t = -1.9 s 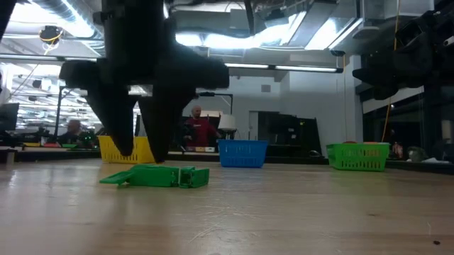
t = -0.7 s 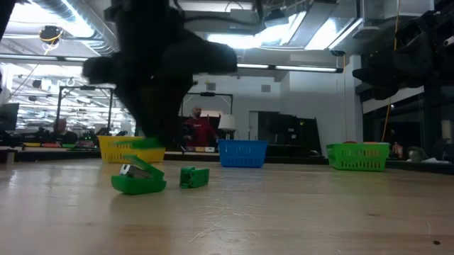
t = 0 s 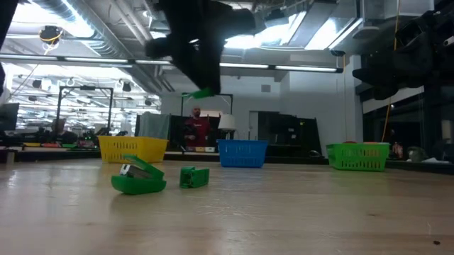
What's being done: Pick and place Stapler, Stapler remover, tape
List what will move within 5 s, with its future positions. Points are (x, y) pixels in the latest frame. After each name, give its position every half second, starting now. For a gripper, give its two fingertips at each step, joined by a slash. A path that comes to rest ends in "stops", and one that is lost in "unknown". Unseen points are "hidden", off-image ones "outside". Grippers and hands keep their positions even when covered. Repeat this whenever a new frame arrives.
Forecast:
green staple remover: (199, 93) (227, 94) (237, 95) (240, 96) (246, 97) (242, 121) (240, 135) hidden hidden hidden hidden
robot's left gripper: (211, 93)/(216, 93) (240, 94)/(244, 94) (246, 91)/(250, 91) (248, 91)/(252, 91) (252, 93)/(256, 93) (251, 124)/(256, 124) (243, 131)/(248, 131) (242, 128)/(251, 129) (264, 95)/(273, 96) (284, 75)/(291, 74) (286, 77)/(291, 75)

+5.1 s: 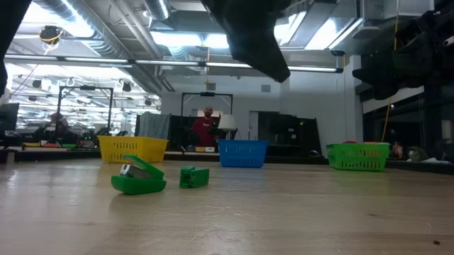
green tape dispenser: (194, 177) (194, 177) (194, 177) (194, 177) (194, 177) (194, 177) (187, 177) (212, 154) (254, 113) (262, 105) (254, 109)
robot's left gripper: (284, 79)/(288, 76) (241, 91)/(232, 84) (217, 92)/(190, 94) (209, 134)/(180, 138) (224, 155)/(186, 159) (221, 179)/(175, 182) (193, 186)/(180, 186) (212, 161)/(203, 162) (252, 119)/(247, 120) (260, 110)/(258, 111) (257, 112)/(257, 113)

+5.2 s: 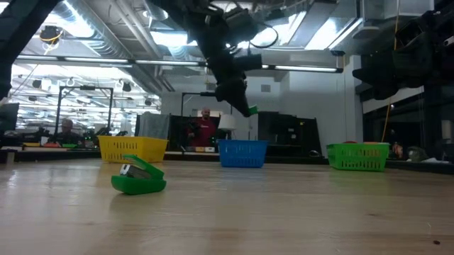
green tape dispenser: (251, 110) (251, 123) hidden hidden hidden hidden hidden hidden hidden hidden hidden
green mini stapler: (139, 177) (139, 177) (139, 177) (139, 177) (139, 177) (139, 177) (139, 177) (139, 177) (139, 177) (135, 176) (143, 162)
robot's left gripper: (249, 114)/(249, 116) (245, 132)/(246, 134) (251, 126)/(253, 130) (254, 116)/(257, 123) (288, 83)/(292, 86) (272, 77)/(277, 72) (192, 82)/(200, 76) (166, 74)/(186, 62) (137, 145)/(158, 149) (134, 183)/(148, 192) (135, 174)/(139, 177)

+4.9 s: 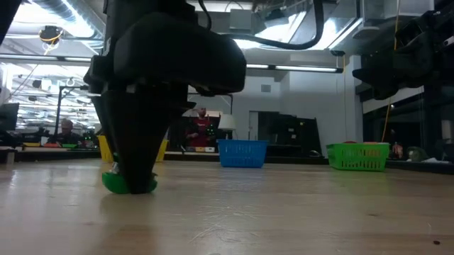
green mini stapler: (130, 176) (194, 108) (232, 103) (249, 105) (250, 106) (244, 106) hidden hidden hidden hidden hidden
robot's left gripper: (131, 184)/(135, 187) (195, 116)/(199, 116) (232, 108)/(235, 107) (248, 111)/(251, 111) (246, 113)/(249, 113) (245, 110)/(249, 111) (242, 107)/(247, 108) (248, 106)/(255, 107) (246, 105)/(258, 106) (272, 106)/(279, 102) (264, 139)/(269, 137)

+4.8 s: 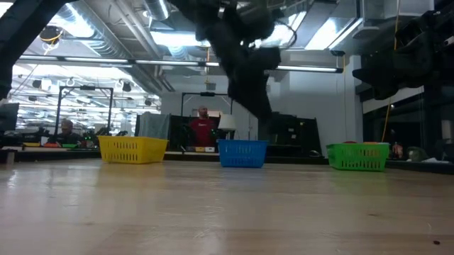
robot's left gripper: (266, 119)/(271, 117) (247, 138)/(251, 134) (186, 93)/(182, 83) (151, 75)/(144, 63) (137, 64)/(126, 50) (131, 60)/(118, 48) (129, 60)/(116, 49) (124, 70)/(108, 62) (118, 59)/(104, 52) (125, 66)/(116, 59) (125, 70)/(117, 58)

